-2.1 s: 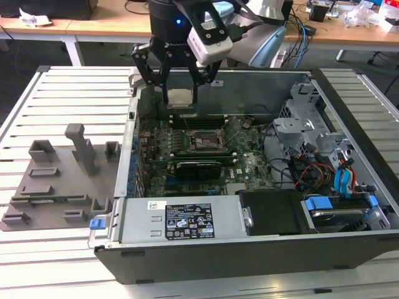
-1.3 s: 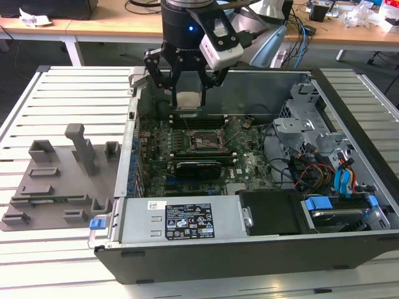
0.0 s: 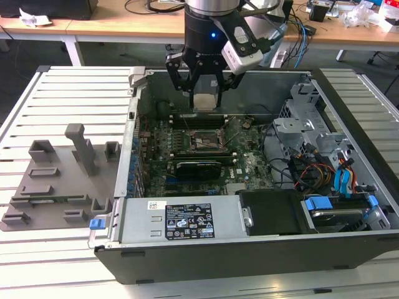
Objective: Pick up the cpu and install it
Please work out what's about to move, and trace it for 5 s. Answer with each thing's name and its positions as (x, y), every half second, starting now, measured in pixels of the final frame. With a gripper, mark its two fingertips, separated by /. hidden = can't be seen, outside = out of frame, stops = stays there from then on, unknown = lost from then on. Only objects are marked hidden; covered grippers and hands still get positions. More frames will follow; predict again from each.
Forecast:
silver square CPU: (204, 103) (209, 104) (212, 105) (213, 108) (215, 111) stops
gripper: (214, 117)/(193, 118) (218, 117)/(197, 118) (223, 117)/(201, 119) (227, 119)/(206, 120) (229, 121)/(208, 122) (225, 124)/(205, 125) stops

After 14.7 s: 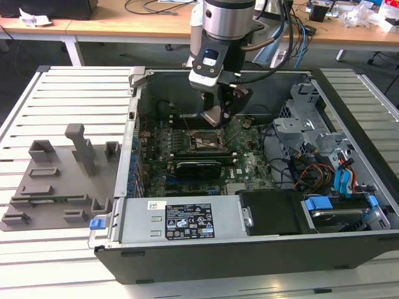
gripper: (221, 133)/(208, 121) (221, 133)/(208, 121) (221, 133)/(208, 121) (220, 134)/(209, 121) (220, 134)/(209, 121) (219, 134)/(210, 121) (216, 135)/(209, 121) (213, 135)/(208, 121) stops

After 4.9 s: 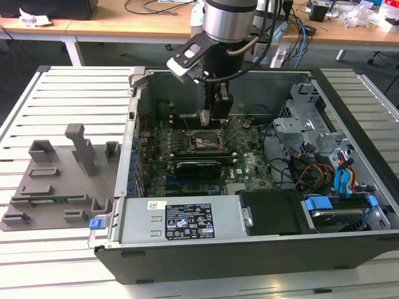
silver square CPU: (211, 118) (210, 120) (210, 121) (210, 123) (209, 124) (209, 125) (209, 126) stops
gripper: (212, 136)/(208, 121) (212, 137)/(208, 122) (211, 139)/(208, 124) (211, 140)/(208, 125) (211, 142)/(208, 127) (211, 142)/(207, 128) stops

